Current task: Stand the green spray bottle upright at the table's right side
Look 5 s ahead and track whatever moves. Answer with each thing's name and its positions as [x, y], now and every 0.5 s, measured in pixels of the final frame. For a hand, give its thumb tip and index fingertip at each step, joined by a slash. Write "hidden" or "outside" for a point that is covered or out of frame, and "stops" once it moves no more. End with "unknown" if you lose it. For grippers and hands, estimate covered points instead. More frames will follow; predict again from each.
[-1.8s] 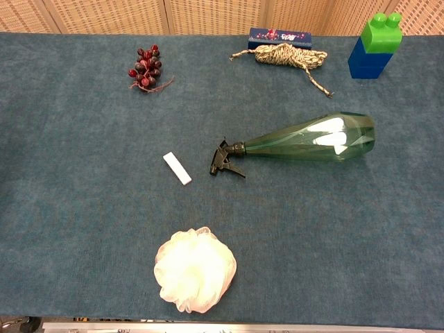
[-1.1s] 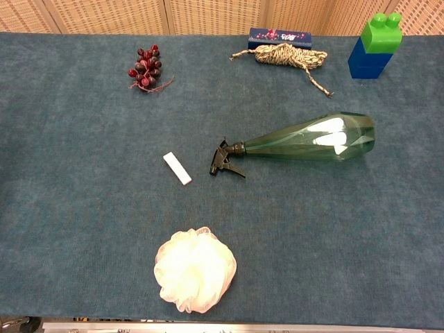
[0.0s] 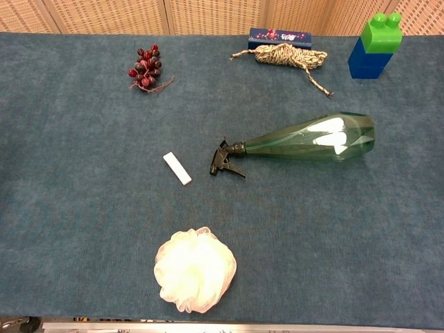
green spray bottle: [307, 141] [307, 141] [307, 141] [307, 141] [307, 141] [307, 141] [307, 141] [307, 141] [307, 140] [306, 139] [296, 136]
five-fingered robot hand: outside outside [406, 151]/[387, 94] [341, 155]/[318, 103] [300, 157]/[276, 112] [293, 158]/[273, 115] [290, 162]/[272, 123] [290, 164]/[273, 126] [286, 162]/[272, 130] [284, 160]/[272, 128] [277, 153]/[267, 117]

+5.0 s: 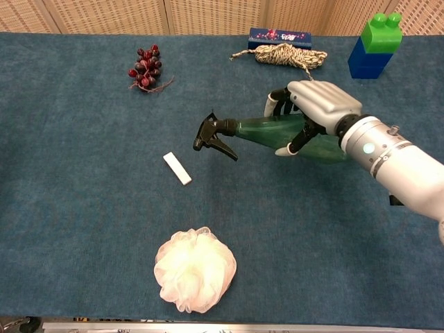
green spray bottle: [296, 136] [294, 130] [323, 123] [364, 110] [371, 114] [376, 120] [377, 127] [382, 131] stops
five-fingered robot hand: [277, 153]/[267, 117] [282, 148]/[275, 104] [316, 146]/[317, 95] [350, 133]/[362, 92] [359, 134]/[371, 95] [364, 138]/[376, 99] [364, 148]/[375, 99] [368, 155]/[382, 85] [380, 160]/[406, 75] [401, 163]/[436, 67] outside

